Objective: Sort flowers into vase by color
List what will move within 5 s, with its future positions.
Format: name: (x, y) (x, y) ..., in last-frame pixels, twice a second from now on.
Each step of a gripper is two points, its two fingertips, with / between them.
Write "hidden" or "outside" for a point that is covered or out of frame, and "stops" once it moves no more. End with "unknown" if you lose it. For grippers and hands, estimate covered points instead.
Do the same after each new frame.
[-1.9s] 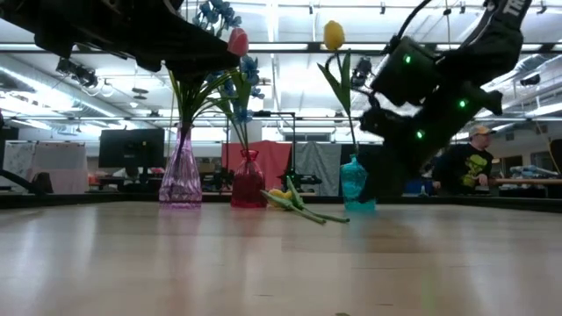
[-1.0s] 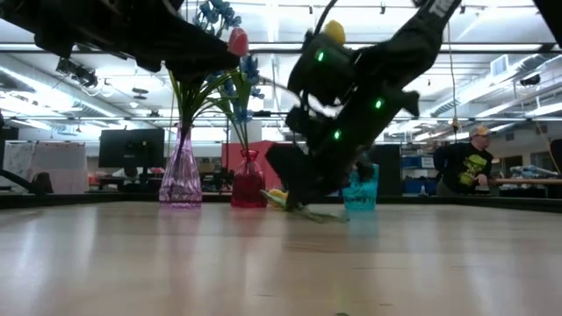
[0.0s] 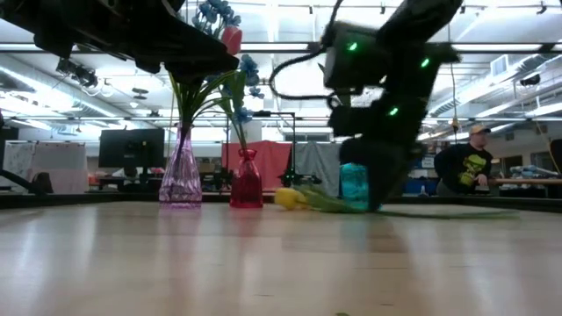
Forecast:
yellow tulip: (347, 203) (362, 190) (378, 209) (378, 209) (379, 209) (398, 186) (440, 130) (395, 75) (352, 52) (351, 62) (342, 80)
robot's right gripper: (371, 210)/(371, 210) (392, 146)/(392, 146) (398, 187)/(402, 187) (392, 195)/(396, 193) (397, 223)/(399, 220) (410, 171)/(410, 171) (481, 124)/(482, 124) (400, 78)/(400, 78) (352, 55)/(353, 55) (350, 64)/(350, 64) (340, 86)/(340, 86)

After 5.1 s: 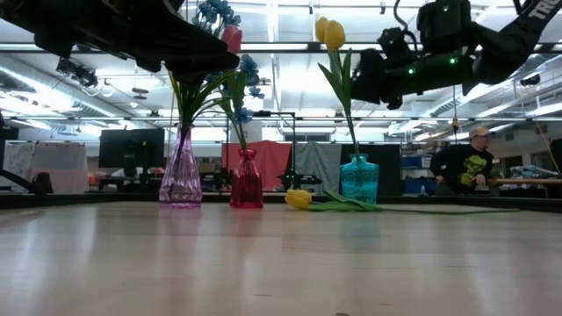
yellow tulip: (340, 83) (339, 101) (332, 102) stops
yellow tulip: (365, 206) (365, 206) (365, 206) (366, 206) (369, 207) (376, 206) (401, 179) (417, 143) (385, 85) (359, 54) (350, 73)
robot's right gripper: (338, 92)/(338, 92) (342, 114)/(346, 115) (389, 137)/(393, 140) (400, 193)/(403, 193) (377, 210)/(381, 207) (384, 213)/(384, 213) (470, 196)/(470, 196) (463, 151)/(463, 151) (369, 80)/(369, 80) (362, 51)/(362, 51) (347, 68)/(347, 68)

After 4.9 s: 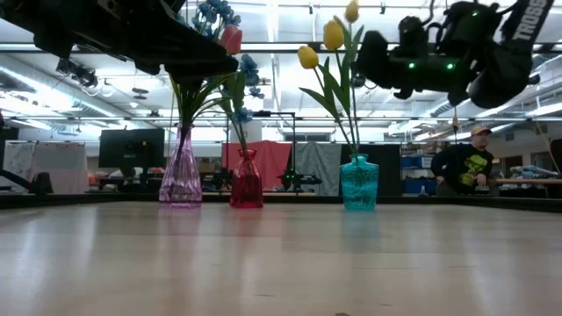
yellow tulip: (331, 103) (331, 103) (340, 104) (349, 107) stops
yellow tulip: (351, 70) (344, 85) (356, 95) (364, 99) (350, 103) stops
teal glass vase: (359, 183) (359, 183) (368, 183) (376, 183) stops
robot's left gripper: (236, 65)/(224, 54) (233, 72)/(221, 62) (235, 67)/(224, 55) (235, 63)/(223, 52) (210, 18)/(193, 1) (172, 32)/(157, 15) (158, 57)/(145, 44) (147, 55)/(135, 43) (138, 52)/(127, 41) (135, 46)/(121, 35) (136, 47)/(123, 36)
robot's right gripper: (352, 64)/(352, 64) (344, 82)/(344, 83) (358, 99)/(359, 99) (368, 116)/(373, 118) (390, 86)/(395, 90) (396, 91)/(399, 96) (403, 88)/(403, 95) (417, 68)/(416, 76) (433, 59)/(431, 66) (431, 66)/(431, 75) (431, 67)/(431, 75)

